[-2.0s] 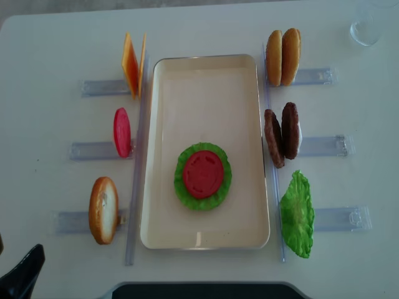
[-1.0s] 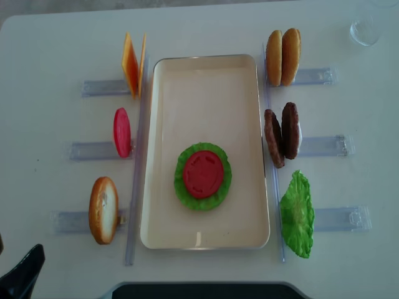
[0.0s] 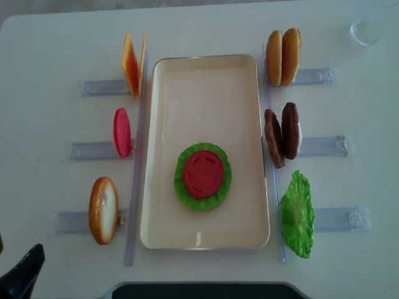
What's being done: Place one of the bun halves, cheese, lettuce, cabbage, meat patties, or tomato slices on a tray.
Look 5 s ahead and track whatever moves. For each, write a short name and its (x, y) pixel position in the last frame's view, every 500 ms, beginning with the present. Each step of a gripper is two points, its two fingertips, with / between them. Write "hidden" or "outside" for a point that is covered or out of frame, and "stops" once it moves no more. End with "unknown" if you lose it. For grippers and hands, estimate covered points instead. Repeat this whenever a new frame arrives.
right gripper: outside outside outside outside (299, 131)/(345, 129) (264, 125)/(309, 119) (248, 126)/(292, 117) (243, 136)/(286, 126) (242, 142)/(282, 132) (243, 145)/(282, 135) (246, 146)/(282, 136)

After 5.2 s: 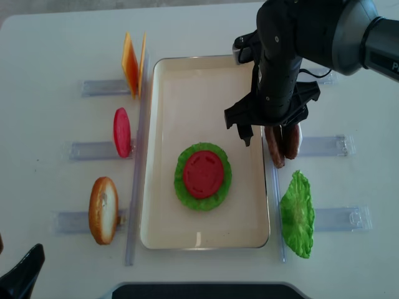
brown meat patty: (274, 138) (276, 138) (277, 138) (276, 137) (269, 129) (264, 100) (269, 88) (277, 114) (266, 130) (236, 125) (208, 129)
right gripper: (247, 146)/(282, 136) (256, 143)/(282, 136) (265, 140)/(282, 136) (271, 136)/(280, 134) (263, 125)/(272, 123) (258, 94)/(268, 92) (264, 81)/(273, 78) (271, 108)/(281, 106) (261, 125)/(271, 123) (234, 120)/(243, 120) (209, 123)/(218, 125)

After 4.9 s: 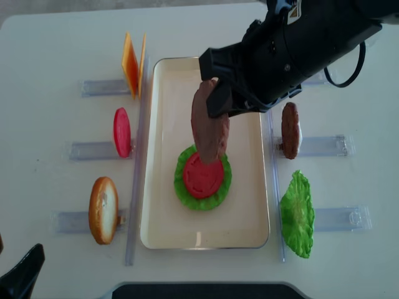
brown meat patty: (210, 121) (197, 146) (192, 153) (192, 162) (194, 169) (198, 160) (194, 160) (190, 166) (192, 170) (195, 167) (197, 166)
right gripper: (211, 116)/(220, 118) (198, 141)/(207, 143) (193, 148)/(202, 150) (194, 156)/(202, 158) (195, 162)/(203, 164) (200, 153)/(207, 156) (196, 154)/(204, 156) (192, 159)/(200, 162) (194, 163)/(202, 166) (197, 160)/(205, 162) (199, 159)/(207, 161)

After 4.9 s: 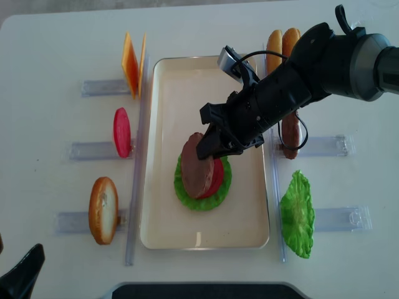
brown meat patty: (197, 166) (196, 168) (196, 168) (200, 170) (202, 171) (203, 172) stops
right gripper: (199, 158)/(206, 161) (200, 161)/(207, 164) (200, 161)/(207, 164) (195, 160)/(213, 165) (190, 158)/(220, 166) (187, 156)/(223, 168) (197, 153)/(231, 159) (211, 115)/(249, 113) (255, 79)/(293, 73) (339, 51)/(371, 47) (373, 40)/(398, 36)

